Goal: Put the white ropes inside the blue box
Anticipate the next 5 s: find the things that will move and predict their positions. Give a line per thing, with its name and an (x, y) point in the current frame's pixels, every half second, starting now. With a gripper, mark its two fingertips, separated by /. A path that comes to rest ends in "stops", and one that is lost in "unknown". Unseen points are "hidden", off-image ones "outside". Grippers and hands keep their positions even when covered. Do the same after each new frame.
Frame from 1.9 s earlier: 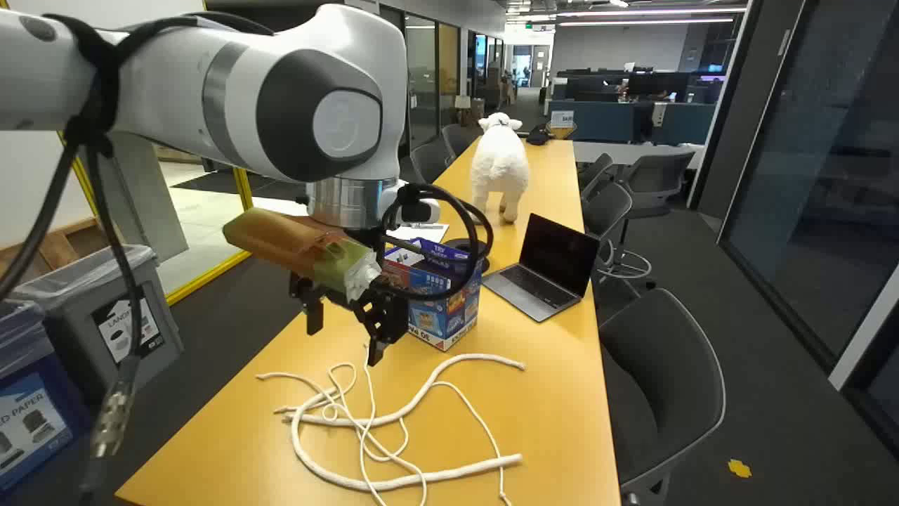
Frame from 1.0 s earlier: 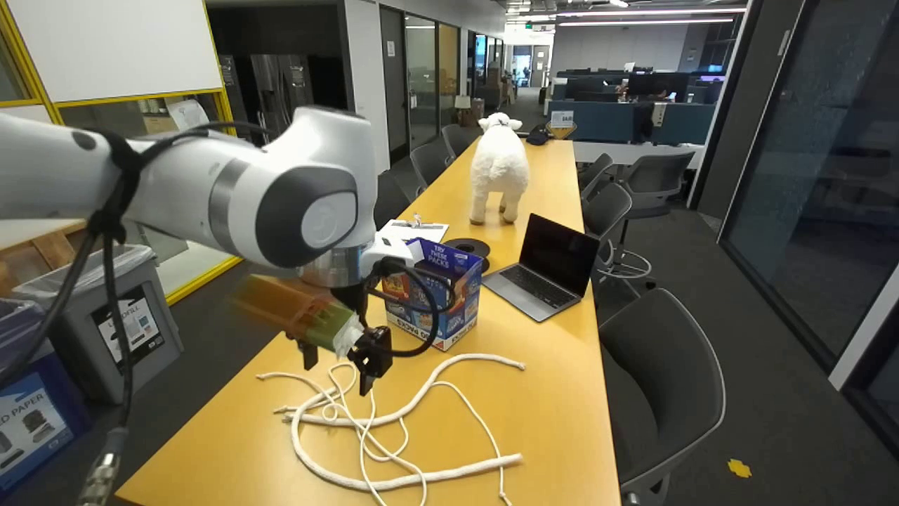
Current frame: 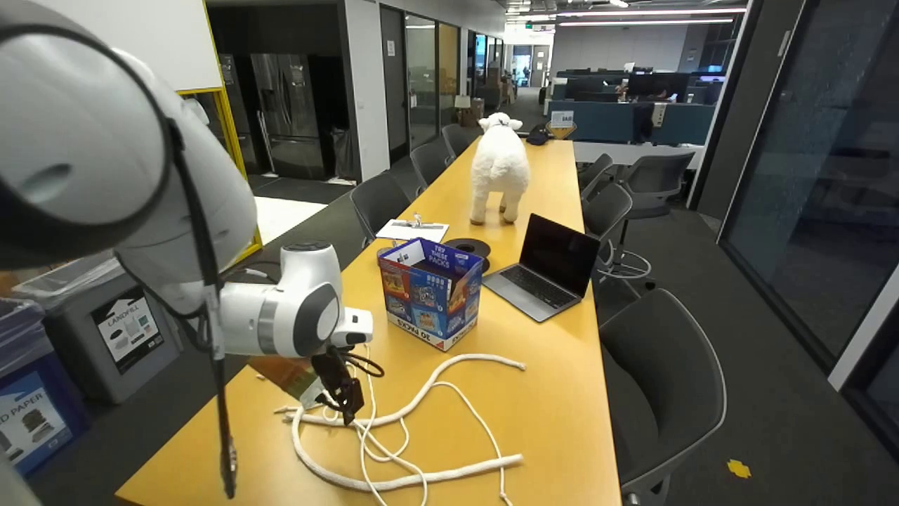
thick white rope: (410, 391) (410, 391) (410, 391) (410, 391) (410, 391) (410, 391) (410, 391) (410, 391) (412, 389) (419, 370) (429, 323)
gripper: (350, 420)/(320, 399) (372, 427)/(355, 402) (382, 419)/(370, 393) (384, 421)/(372, 393) (390, 429)/(377, 400) (389, 434)/(377, 405) (389, 436)/(379, 406) (388, 431)/(383, 415) (389, 423)/(387, 419) (396, 380)/(395, 375) (405, 278)/(404, 274)

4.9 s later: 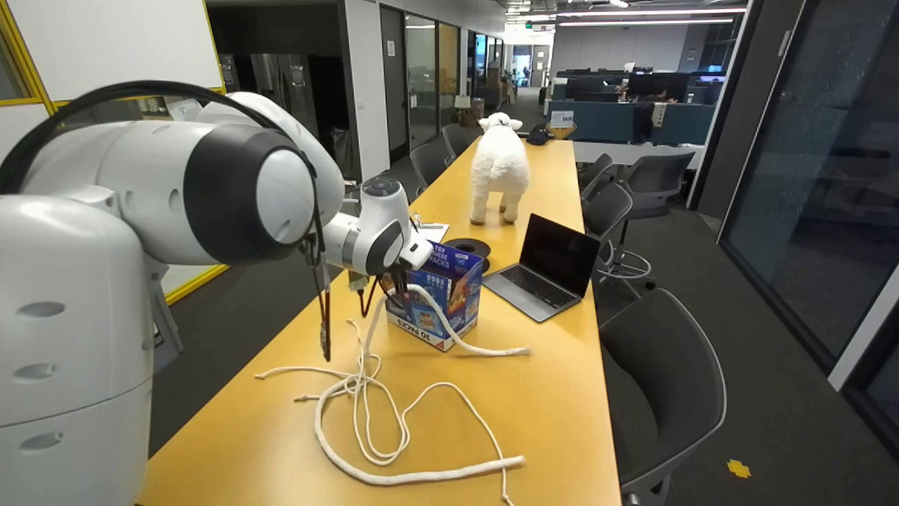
thick white rope: (428, 330) (429, 274) (430, 218) (430, 197) (431, 180) (433, 186) (432, 169) (431, 169) (430, 176) hidden hidden
gripper: (403, 291)/(402, 286) (419, 212)/(419, 208) (431, 159)/(431, 154) (423, 129)/(423, 124) (421, 123)/(421, 118) (428, 152)/(427, 148) (420, 119)/(420, 115) (417, 104)/(417, 99) (417, 129)/(416, 125) (421, 170)/(419, 167) (433, 212)/(432, 209)

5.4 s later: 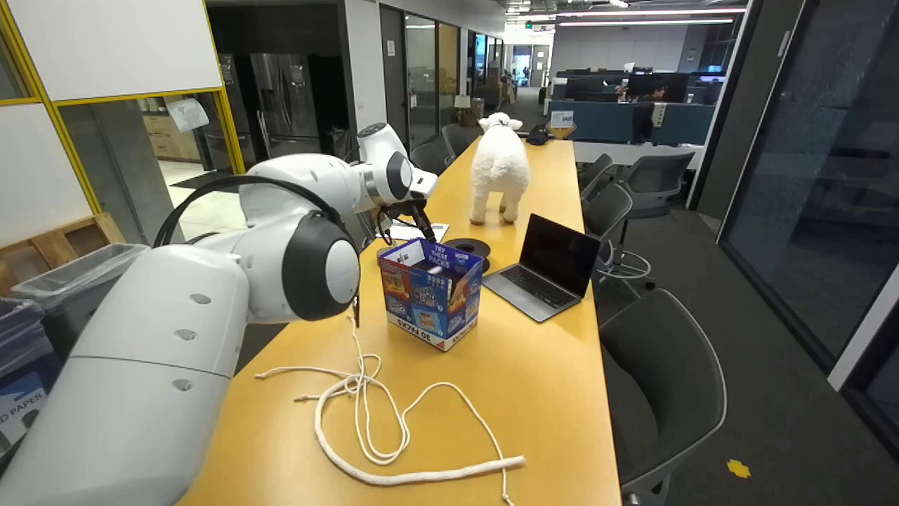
gripper: (435, 241)/(431, 235) (430, 272)/(414, 258) (420, 283)/(394, 271) (390, 316)/(359, 305) (359, 365)/(327, 352) (352, 386)/(322, 371) (353, 394)/(323, 380) (373, 383)/(341, 375) (380, 383)/(346, 380) (387, 385)/(352, 385) (391, 378)/(357, 382)

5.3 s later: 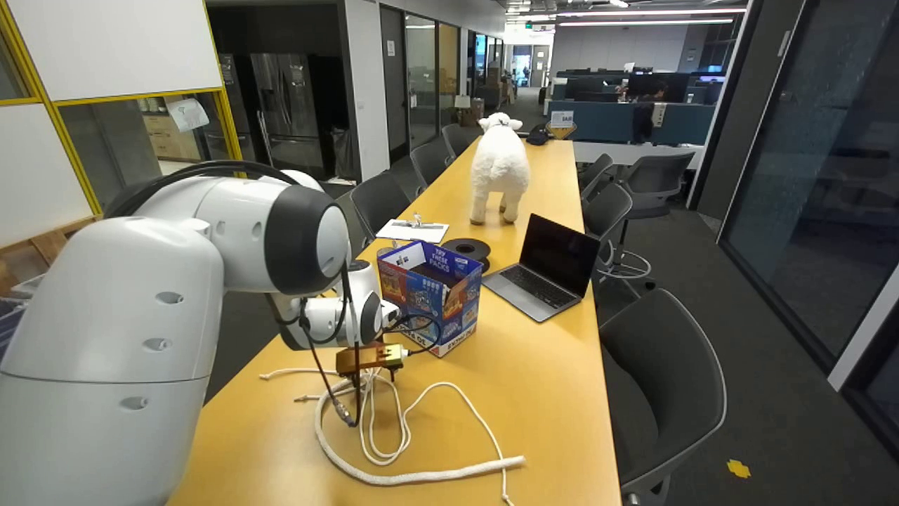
thin white rope: (384, 406) (387, 406) (391, 406) (396, 406) (401, 405) (405, 392) (418, 344) (427, 294) (432, 267) (437, 274) (439, 290)
thick white rope: (395, 446) (395, 446) (395, 446) (397, 445) (402, 444) (407, 441) (417, 435) (423, 432) stops
gripper: (392, 378)/(357, 384) (395, 379)/(361, 386) (401, 381)/(367, 388) (406, 384)/(380, 388) (404, 386)/(397, 387) (407, 369)/(402, 369) (414, 287)/(410, 287) (419, 202)/(415, 201) (428, 150)/(424, 149) (432, 177)/(429, 176) (434, 200)/(431, 198)

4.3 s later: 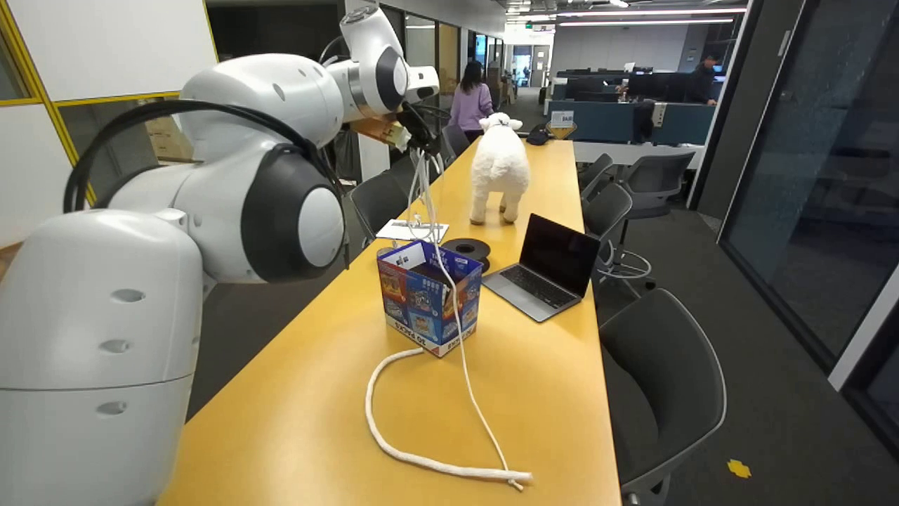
thin white rope: (435, 264) (438, 285) (440, 295) (441, 304) (444, 311) (455, 335) stops
gripper: (432, 159)/(428, 157) (434, 191)/(431, 190) (433, 209)/(430, 208) (434, 227)/(431, 226) (432, 240)/(428, 239) (434, 250)/(420, 246) (457, 239)/(427, 237) (483, 251)/(448, 250) (499, 319)/(460, 316) (488, 390)/(447, 385) (470, 402)/(432, 399)

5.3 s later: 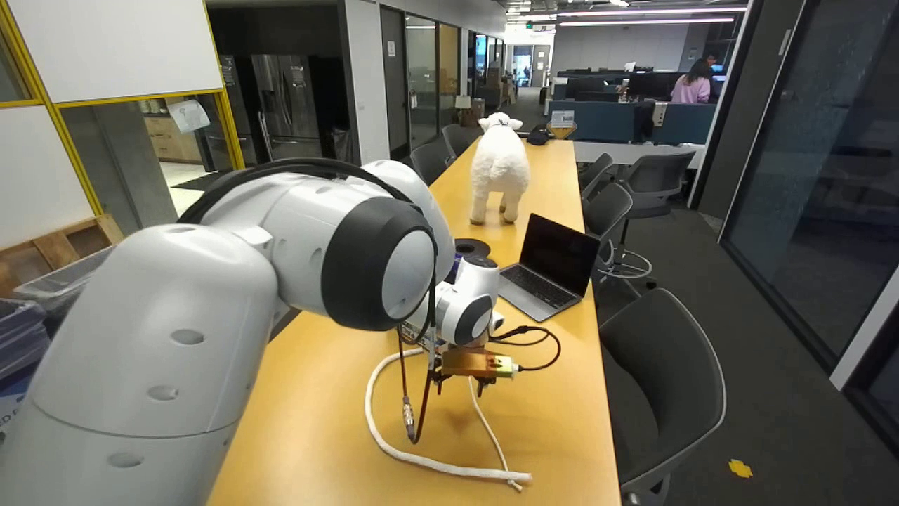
thin white rope: (455, 335) (455, 335) (455, 335) (455, 335) (455, 335) (455, 335) (456, 335) (456, 330) (448, 301) (444, 267) (444, 252)
thick white rope: (423, 429) (423, 429) (423, 429) (423, 429) (423, 429) (423, 429) (423, 429) (422, 422) (419, 407) stops
gripper: (478, 394)/(441, 392) (485, 385)/(450, 385) (487, 384)/(452, 384) (488, 384)/(454, 384) (489, 382)/(455, 382) (486, 383)/(460, 383) (475, 384)/(470, 384) (476, 367)/(472, 367) (456, 289)/(453, 290) (457, 220)/(454, 221) (448, 179)/(445, 180)

